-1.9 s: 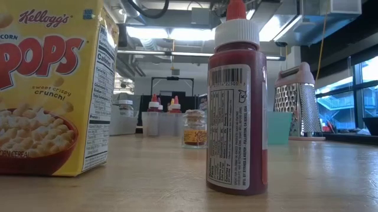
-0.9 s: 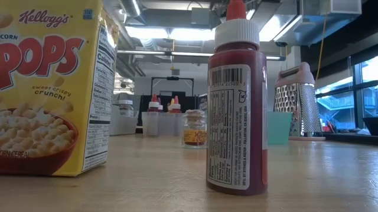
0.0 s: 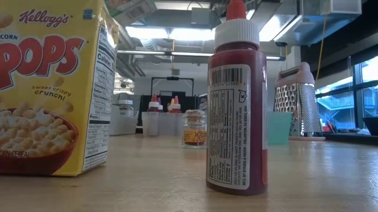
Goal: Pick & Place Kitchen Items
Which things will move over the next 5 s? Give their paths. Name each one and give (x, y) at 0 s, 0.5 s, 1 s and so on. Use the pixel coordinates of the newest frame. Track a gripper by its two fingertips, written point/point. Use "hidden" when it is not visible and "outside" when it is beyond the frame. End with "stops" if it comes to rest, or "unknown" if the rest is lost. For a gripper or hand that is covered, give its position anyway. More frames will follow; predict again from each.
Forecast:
small green cereal box: (123, 0) (123, 0) (129, 0) (129, 0) (128, 0) (128, 0) hidden hidden hidden hidden (281, 20)

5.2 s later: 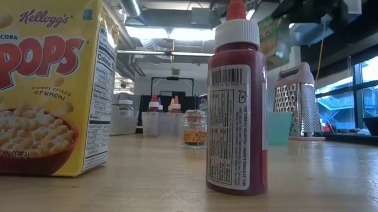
small green cereal box: (269, 42) (257, 80) (255, 102) (255, 108) (255, 112) stops
black robot gripper: (272, 16)/(283, 25) (252, 57)/(264, 61) (249, 77)/(261, 80) (247, 83)/(261, 85) (246, 87)/(262, 89) (236, 78)/(258, 81) (218, 55)/(248, 61) (206, 26)/(234, 34) outside outside outside

